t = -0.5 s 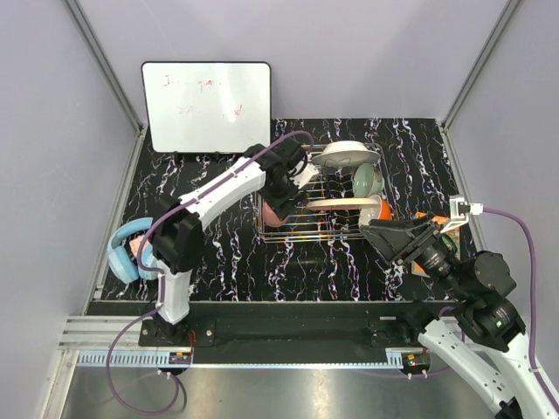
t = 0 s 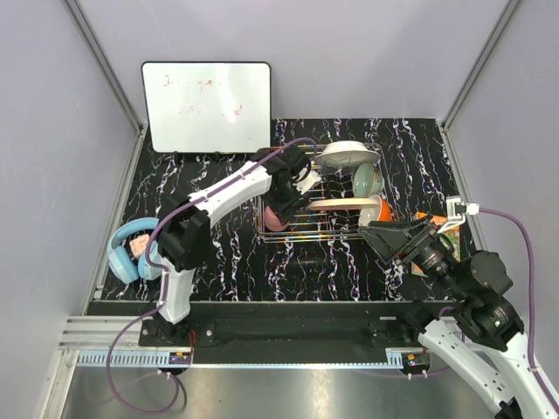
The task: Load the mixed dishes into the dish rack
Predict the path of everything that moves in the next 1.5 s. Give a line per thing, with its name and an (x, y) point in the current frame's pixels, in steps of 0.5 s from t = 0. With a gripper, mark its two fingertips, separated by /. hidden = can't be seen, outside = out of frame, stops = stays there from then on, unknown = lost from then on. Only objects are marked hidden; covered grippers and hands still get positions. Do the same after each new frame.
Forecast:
robot's left gripper: (269, 206)/(283, 223) (265, 200)/(282, 222) (259, 185)/(280, 209) (186, 187)/(216, 208)
robot's right gripper: (359, 226)/(369, 221) (357, 228)/(368, 224) (352, 223)/(368, 223) (350, 209)/(381, 212)

